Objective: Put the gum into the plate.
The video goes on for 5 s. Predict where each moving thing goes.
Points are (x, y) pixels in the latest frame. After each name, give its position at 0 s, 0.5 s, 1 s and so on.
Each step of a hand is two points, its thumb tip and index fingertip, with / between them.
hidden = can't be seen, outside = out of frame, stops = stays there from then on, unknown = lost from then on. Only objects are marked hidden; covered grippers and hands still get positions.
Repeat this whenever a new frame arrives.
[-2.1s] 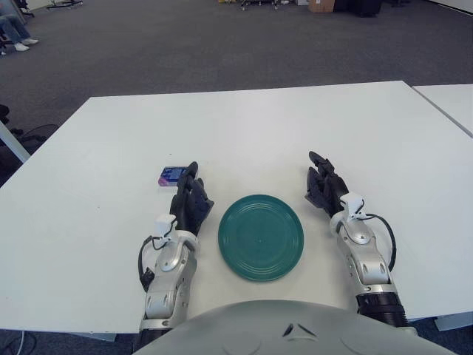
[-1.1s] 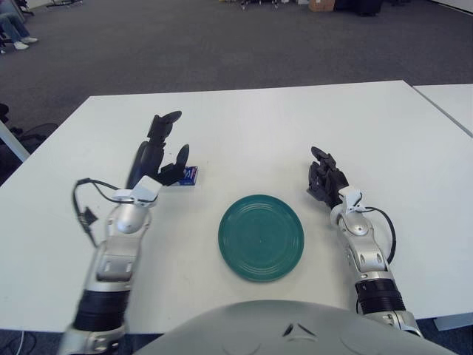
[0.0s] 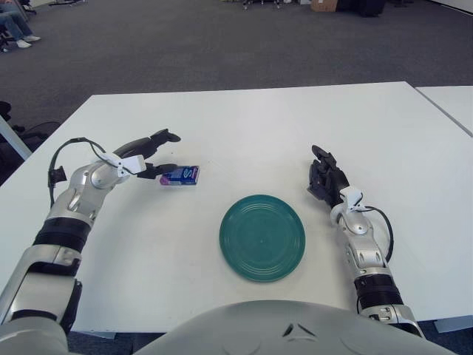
left robot hand: (177, 166)/(180, 139) (177, 169)/(181, 142) (182, 172)/(185, 143) (186, 176)/(190, 144) (192, 179)/(195, 145) (191, 185)/(195, 149) (188, 193)/(192, 156) (185, 200)/(189, 163) (187, 197)/(191, 164) (189, 191)/(191, 164) (189, 184)/(191, 163)
right robot hand: (312, 165)/(313, 146) (312, 165)/(313, 146) (312, 165)/(313, 147) (312, 166)/(313, 147) (311, 166)/(313, 147) (312, 166)/(313, 147) (313, 165)/(313, 147) (319, 164)/(319, 149) (323, 166)/(322, 151) stops

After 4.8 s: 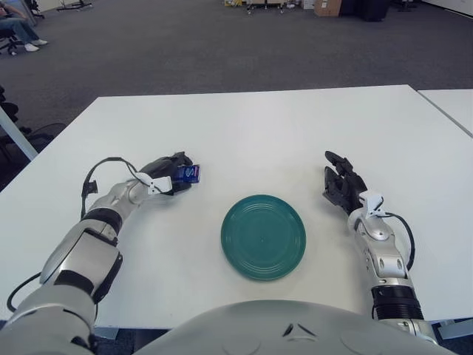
blue gum pack: (181, 174) (179, 171) (177, 169) (177, 164) (177, 158) (183, 155) (210, 165) (242, 186) (271, 200) (267, 210) (262, 219)
left robot hand: (191, 186)/(191, 164) (186, 183)/(190, 162) (180, 182)/(188, 163) (179, 177)/(189, 156) (179, 172)/(190, 148) (184, 170)/(197, 143) (208, 179)/(225, 154) (236, 199)/(257, 177) (259, 207)/(290, 194) (253, 216)/(285, 206) (248, 225)/(280, 218)
right robot hand: (327, 167)/(326, 152) (325, 167)/(324, 153) (323, 165)/(323, 151) (321, 164)/(321, 150) (319, 163)/(318, 150) (316, 163)/(315, 149) stops

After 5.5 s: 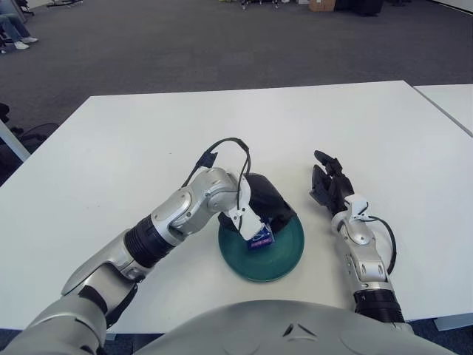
blue gum pack: (257, 228) (257, 234) (266, 244) stops
left robot hand: (242, 234)/(275, 230) (242, 237)/(276, 235) (255, 254)/(298, 239) (247, 264)/(304, 232) (243, 255)/(302, 216) (239, 205)/(256, 137) (214, 153)/(207, 137) (201, 164)/(193, 147) (197, 172)/(190, 156) (200, 181)/(195, 166) (207, 191)/(202, 176)
right robot hand: (316, 166)/(315, 152) (316, 166)/(316, 152) (316, 166)/(316, 152) (316, 166)/(317, 152) (316, 166)/(316, 151) (318, 165)/(321, 150) (307, 169)/(310, 155) (297, 173)/(300, 159) (293, 174)/(296, 160) (295, 174)/(298, 159) (302, 174)/(304, 160)

